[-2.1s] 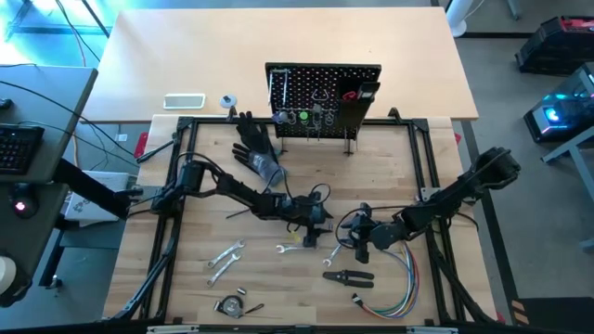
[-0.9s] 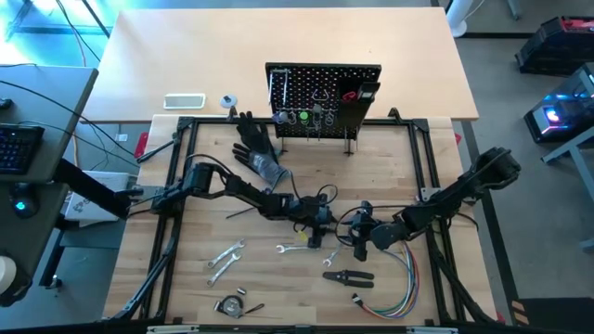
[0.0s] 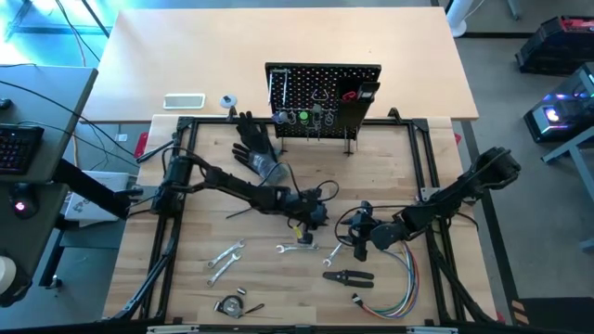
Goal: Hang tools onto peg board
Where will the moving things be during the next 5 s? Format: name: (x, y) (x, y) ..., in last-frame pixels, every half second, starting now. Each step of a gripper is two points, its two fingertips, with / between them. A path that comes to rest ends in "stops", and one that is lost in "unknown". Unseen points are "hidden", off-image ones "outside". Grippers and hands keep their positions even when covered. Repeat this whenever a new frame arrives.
robot's left gripper: (328, 219)/(327, 223) (329, 205)/(328, 210) (322, 158)/(322, 164) (331, 99)/(333, 105) (351, 79)/(353, 85) (349, 75)/(351, 80) (350, 78)/(352, 84) (350, 77)/(353, 86) (344, 82)/(347, 93) (319, 84)/(323, 95) (278, 111)/(281, 123)
robot's right gripper: (338, 236)/(340, 224) (337, 233)/(340, 221) (333, 201)/(340, 191) (328, 198)/(335, 188) (328, 202)/(334, 191) (328, 205)/(334, 194) stops

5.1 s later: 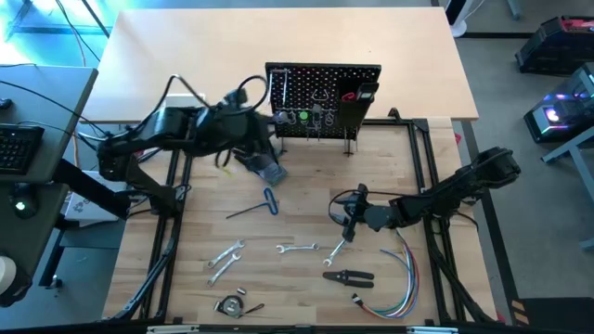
robot's left gripper: (270, 118)/(274, 129) (255, 150)/(257, 161) (260, 181)/(261, 191) (273, 210)/(273, 219) (275, 234)/(274, 242) (279, 241)/(278, 250) (283, 243)/(281, 252) (285, 243)/(283, 252) (282, 248)/(281, 256) (284, 241)/(283, 248) (289, 241)/(287, 257)
robot's right gripper: (328, 214)/(332, 202) (334, 237)/(335, 225) (341, 242)/(343, 229) (337, 247)/(336, 235) (322, 254)/(321, 249) (314, 248)/(314, 248) (317, 245)/(317, 245) stops

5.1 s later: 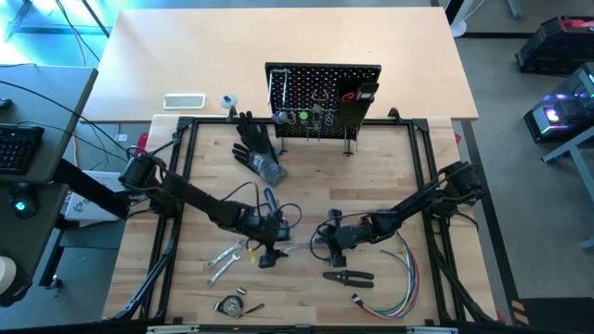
silver wrench: (298, 247) (298, 246) (298, 245) (298, 244) hidden hidden hidden (305, 189) (309, 184) (309, 167) (316, 161)
robot's left gripper: (290, 239)/(288, 255) (292, 242)/(291, 258) (287, 238)/(287, 248) (285, 239)/(285, 245) (283, 235)/(283, 236) (283, 228)/(283, 229) (290, 215)/(290, 215) (301, 189)/(301, 190) (313, 184)/(313, 184) (312, 165)/(312, 166) (312, 157)/(313, 158)
robot's right gripper: (317, 241)/(317, 241) (317, 240)/(317, 240) (317, 240)/(317, 240) (317, 240)/(317, 240) (318, 238)/(318, 238) (323, 232)/(323, 232) (324, 227)/(324, 227) (327, 213)/(327, 212) (332, 196)/(335, 182) (321, 190)/(325, 177) (316, 172)/(322, 161)

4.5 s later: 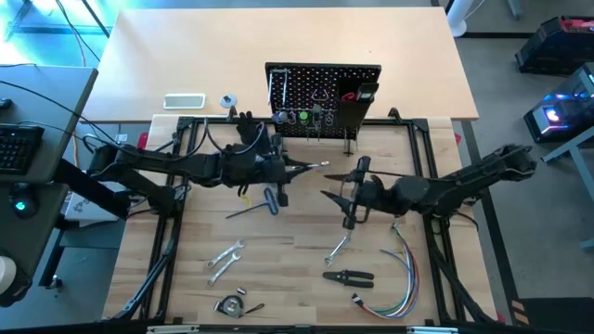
silver wrench: (309, 167) (316, 161) (317, 159) (319, 156) (319, 155) (319, 154) (320, 156) (318, 161) (311, 170) (306, 178) (304, 181)
robot's left gripper: (312, 165)/(312, 166) (312, 157)/(313, 158) (313, 155)/(313, 156) (312, 151)/(312, 151) (312, 149)/(312, 149) (312, 146)/(313, 147) (310, 147)/(315, 153) (305, 156)/(310, 166) (304, 168)/(305, 180) (309, 178)/(308, 186) (307, 185)/(307, 188)
robot's right gripper: (321, 190)/(325, 177) (316, 172)/(322, 161) (317, 163)/(324, 153) (314, 160)/(320, 151) (315, 153)/(317, 150) (315, 151)/(316, 149) (315, 152)/(315, 151) (317, 153)/(317, 153) (311, 171)/(311, 171) (299, 176)/(299, 176) (298, 176)/(298, 176)

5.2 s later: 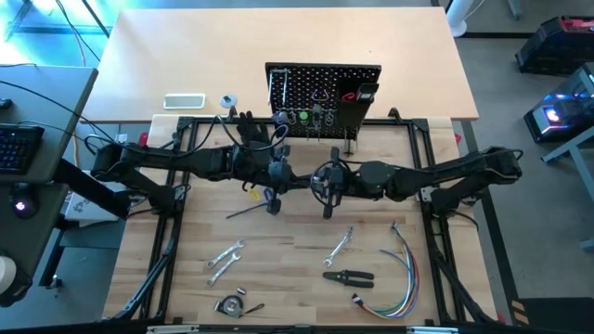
silver wrench: (304, 181) (301, 176) (295, 161) (284, 131) (279, 120) (271, 123) (252, 133) (239, 137) (229, 136) (217, 143) (236, 135)
robot's left gripper: (307, 187)/(307, 187) (302, 184)/(302, 184) (294, 164)/(294, 164) (287, 134)/(287, 134) (287, 126)/(287, 126) (283, 126)/(283, 126) (262, 140)/(262, 140) (243, 142)/(243, 142) (237, 140)/(237, 140) (228, 148)/(228, 148) (250, 141)/(250, 141)
robot's right gripper: (298, 179)/(298, 177) (298, 180)/(299, 177) (299, 181)/(301, 173) (300, 190)/(301, 180) (302, 194)/(303, 184) (311, 203)/(312, 192) (333, 219)/(332, 208) (336, 224)/(335, 213) stops

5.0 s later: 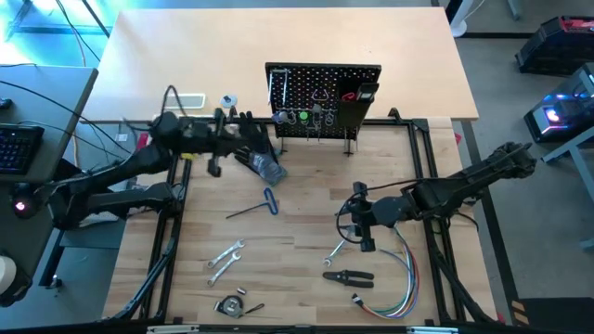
silver wrench: (236, 135) (261, 122) (270, 116) stops
robot's left gripper: (250, 141)/(250, 141) (273, 128)/(273, 128) (279, 124)/(279, 124) (278, 119)/(278, 119) (277, 117)/(278, 123) (256, 114)/(258, 125) (247, 150)/(248, 161) (257, 195)/(255, 205) (270, 219)/(268, 230) (292, 231)/(290, 242) (281, 232)/(279, 242)
robot's right gripper: (336, 227)/(335, 216) (335, 224)/(334, 213) (335, 223)/(334, 213) (335, 223)/(334, 213) (334, 223)/(333, 213) (335, 224)/(334, 213) (323, 231)/(322, 221) (317, 242)/(316, 233) (335, 243)/(334, 234) (348, 244)/(346, 235) (338, 250)/(334, 241)

